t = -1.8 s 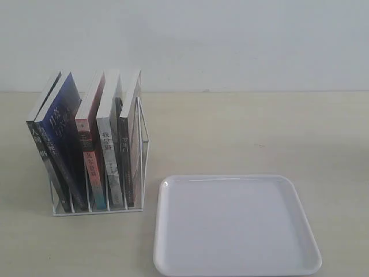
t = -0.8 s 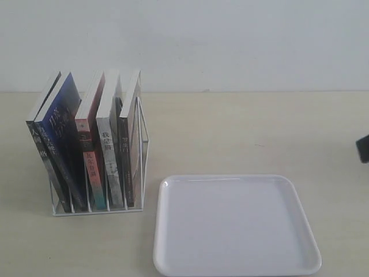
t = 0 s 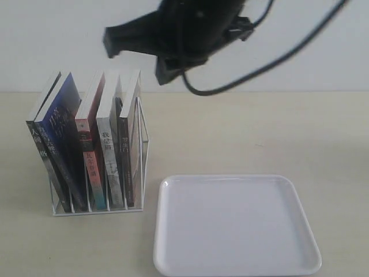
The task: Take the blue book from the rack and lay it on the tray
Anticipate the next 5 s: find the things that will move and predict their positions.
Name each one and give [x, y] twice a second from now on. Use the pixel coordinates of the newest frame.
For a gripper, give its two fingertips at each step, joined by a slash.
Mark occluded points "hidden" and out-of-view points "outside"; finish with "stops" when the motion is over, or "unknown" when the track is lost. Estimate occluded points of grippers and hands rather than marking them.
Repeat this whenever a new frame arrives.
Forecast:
thin book with dark brown spine: [131, 137] [131, 137] [131, 137] [134, 137] [137, 129] [138, 116] [138, 120] [136, 132] [135, 137] stops
robot's right gripper: [156, 77]/[156, 77] [127, 88]/[127, 88] [110, 93]/[145, 88] [116, 108]/[142, 103] [122, 83]/[129, 82] [130, 76]/[137, 76] [112, 80]/[148, 78] [79, 69]/[114, 71] [65, 78]/[105, 79] [60, 93]/[99, 92] [58, 106]/[95, 105]

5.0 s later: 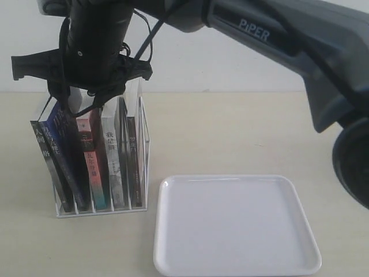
blue book: [70, 138] [75, 139] stops
red and teal book: [94, 138] [96, 138] [97, 137] [97, 129] [98, 129] [98, 135] [98, 140] [93, 159] stops
robot's right gripper: [58, 106]/[95, 105] [72, 111]/[91, 111] [76, 108]/[91, 107] [77, 90]/[92, 90] [76, 85]/[91, 85] [76, 73]/[92, 74] [64, 68]/[95, 70] [62, 67]/[96, 70] [56, 65]/[92, 68] [27, 56]/[66, 61] [33, 85]/[67, 88]

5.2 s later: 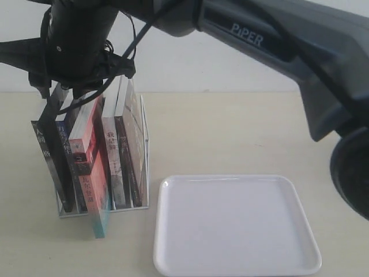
blue book: [77, 140] [78, 139] [80, 139] [78, 121] [76, 84] [96, 32] [179, 13] [225, 36] [270, 59] [288, 101] [298, 148]
robot's right gripper: [38, 94]/[71, 96] [44, 97]/[76, 99] [58, 107]/[72, 108] [65, 100]/[74, 100] [57, 24]/[67, 25] outside outside outside outside [296, 49]/[309, 47] [298, 95]/[309, 92]

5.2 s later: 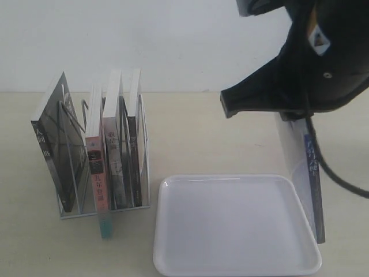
blue book: [302, 166] [292, 176] [283, 186] [266, 199] [232, 223] stops
robot's right gripper: [280, 114]/[291, 111] [269, 128]/[280, 125] [250, 144]/[259, 141] [232, 151]/[245, 147] [209, 161]/[236, 151] [285, 82]/[287, 82] [300, 88]/[300, 88] [287, 83]/[287, 83] [219, 125]/[219, 125] [297, 109]/[297, 109] outside

